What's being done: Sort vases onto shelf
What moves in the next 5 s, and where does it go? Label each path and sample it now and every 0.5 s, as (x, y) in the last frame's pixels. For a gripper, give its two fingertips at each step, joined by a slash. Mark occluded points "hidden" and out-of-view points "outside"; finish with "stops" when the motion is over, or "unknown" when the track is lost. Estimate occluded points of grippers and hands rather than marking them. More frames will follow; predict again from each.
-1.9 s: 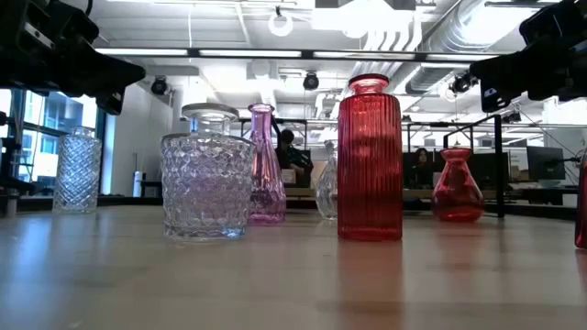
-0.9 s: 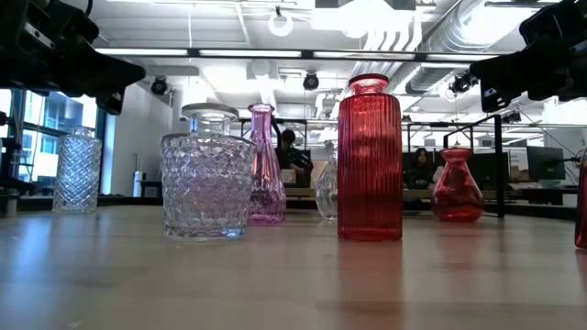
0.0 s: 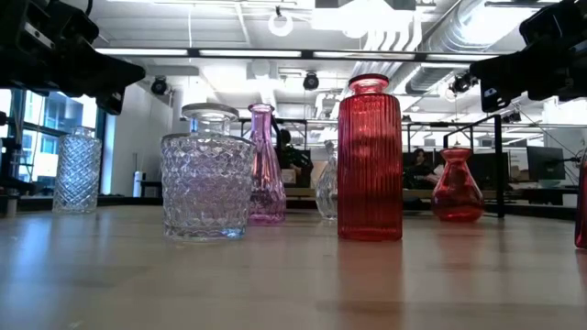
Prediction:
robot's left gripper: (144, 75)/(144, 75) (147, 50)/(147, 50) (157, 5)/(157, 5) (177, 17)/(177, 17) (176, 94)/(176, 94) (178, 138)/(178, 138) (190, 144)/(190, 144) (187, 144)/(186, 146) (185, 145)/(184, 147) (185, 149)/(185, 151) (186, 157)/(187, 158)

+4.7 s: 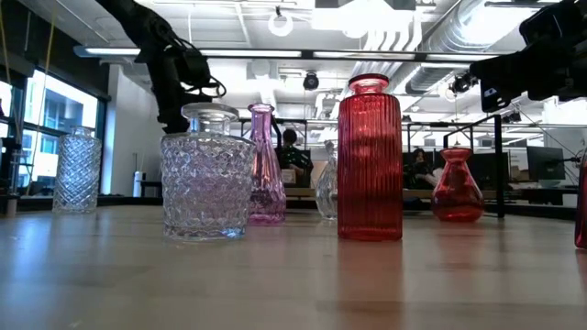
small pink ribbed vase: hidden hidden hidden hidden hidden hidden (253, 77) (291, 65) (317, 89) (321, 121) (308, 138)
robot's left gripper: (185, 154)/(185, 155) (185, 157)/(186, 158) (184, 159)/(184, 159) (186, 148)/(186, 148) (193, 131)/(193, 131) (208, 92)/(208, 93) (237, 49)/(237, 49) (277, 28)/(278, 28) (306, 69)/(307, 69) (311, 100)/(312, 101) (303, 109)/(303, 109)

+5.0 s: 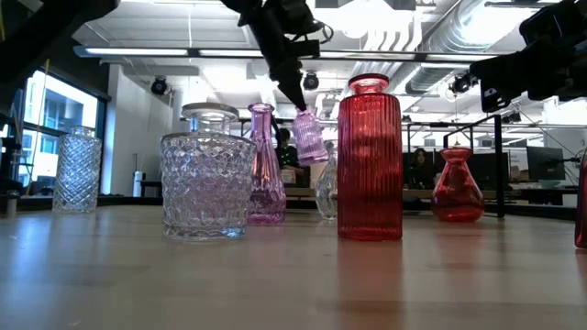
small pink ribbed vase: (309, 137) (297, 151) (297, 154) (298, 156) stops
robot's left gripper: (304, 109)/(304, 109) (295, 121)/(295, 121) (298, 127)/(298, 127) (299, 128)/(299, 128) (299, 127)/(298, 127) (299, 122)/(298, 123) (315, 101)/(314, 101) (310, 108)/(310, 108) (302, 128)/(302, 128) (298, 131)/(298, 131) (296, 137)/(296, 137)

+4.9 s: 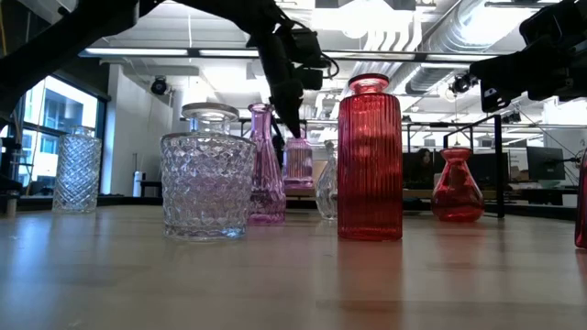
robot's left gripper: (297, 137)/(297, 137) (293, 138)/(293, 138) (290, 138)/(290, 138) (299, 136)/(299, 136) (308, 133)/(308, 133) (305, 133)/(305, 133) (308, 132)/(308, 132) (310, 132)/(310, 132) (313, 142)/(313, 142) (307, 146)/(307, 146) (302, 147)/(302, 147)

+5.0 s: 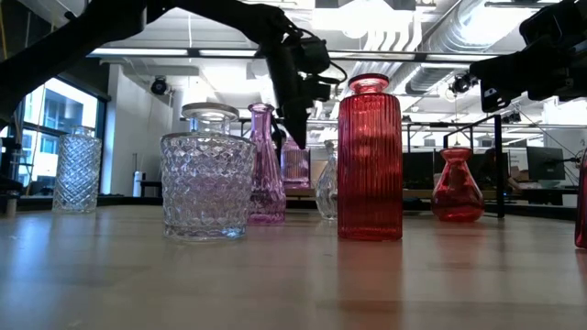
robot's left gripper: (302, 147)/(302, 147) (301, 147)/(301, 147) (304, 146)/(304, 146) (296, 149)/(296, 149) (294, 148)/(294, 148) (294, 148)/(294, 148) (293, 148)/(293, 148) (297, 146)/(297, 146) (298, 102)/(298, 102) (279, 52)/(279, 52) (244, 6)/(244, 6)

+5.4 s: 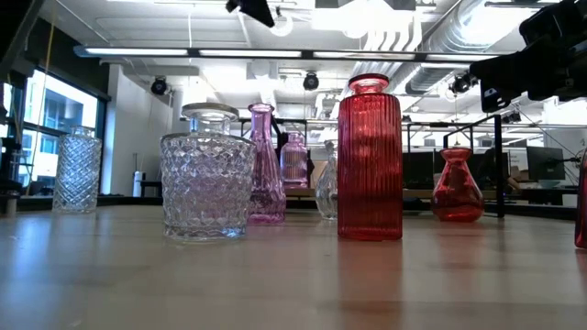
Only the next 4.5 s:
robot's left gripper: (273, 25)/(273, 25) (271, 12)/(271, 12) outside (191, 78)/(191, 78) (188, 88)/(188, 88) (214, 89)/(214, 89) (207, 114)/(209, 114) (139, 119)/(140, 119) (115, 103)/(118, 103) (86, 122)/(89, 123)

